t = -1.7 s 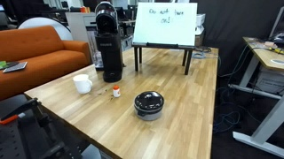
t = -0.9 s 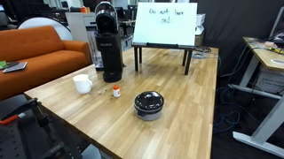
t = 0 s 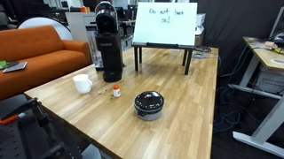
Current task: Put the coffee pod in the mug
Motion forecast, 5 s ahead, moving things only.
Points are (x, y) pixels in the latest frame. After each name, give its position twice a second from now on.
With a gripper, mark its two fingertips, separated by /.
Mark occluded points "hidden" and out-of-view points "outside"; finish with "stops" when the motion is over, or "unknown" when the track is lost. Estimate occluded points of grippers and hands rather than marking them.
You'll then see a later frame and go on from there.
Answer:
black robot gripper: outside outside outside outside (71, 15)/(83, 18) (78, 22)/(91, 25) (85, 30)/(99, 32) (93, 41)/(105, 44) (99, 51)/(111, 55) (105, 58)/(118, 65) (106, 63)/(119, 70)

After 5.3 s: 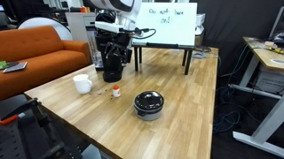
black robot gripper: (106, 65)/(119, 73) (107, 74)/(121, 82) (109, 73)/(122, 85) (110, 76)/(123, 88) (112, 80)/(125, 91) (113, 84)/(125, 92) (113, 83)/(124, 92) (112, 84)/(124, 92) (113, 85)/(125, 93) (113, 85)/(125, 94) (112, 86)/(123, 94)

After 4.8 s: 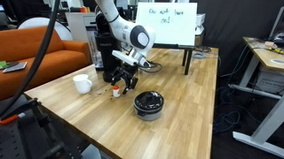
small white pod container with orange cap: (116, 91) (116, 91) (116, 91) (117, 87) (116, 77) (109, 67) (101, 56) (91, 59) (89, 64) (88, 67) (87, 66)
black robot gripper: (112, 85)/(124, 94) (112, 87)/(121, 94) (112, 89)/(118, 94) (113, 86)/(118, 91) (112, 76)/(116, 81) (107, 66)/(111, 71) (99, 56)/(103, 59) (89, 59)/(94, 62) (86, 63)/(91, 66) (86, 66)/(90, 69) (85, 65)/(89, 69)

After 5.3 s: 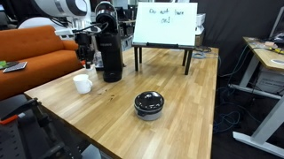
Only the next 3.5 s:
small white pod container with orange cap: (87, 66) (81, 63) (76, 68) (77, 71) (80, 73) (80, 73) (80, 77) (82, 83)
black robot gripper: (85, 65)/(88, 68) (80, 62)/(83, 66) (75, 67)/(77, 71) (77, 70)/(77, 74) (80, 72)/(80, 76) (80, 72)/(80, 76) (78, 72)/(79, 77) (78, 70)/(80, 77)

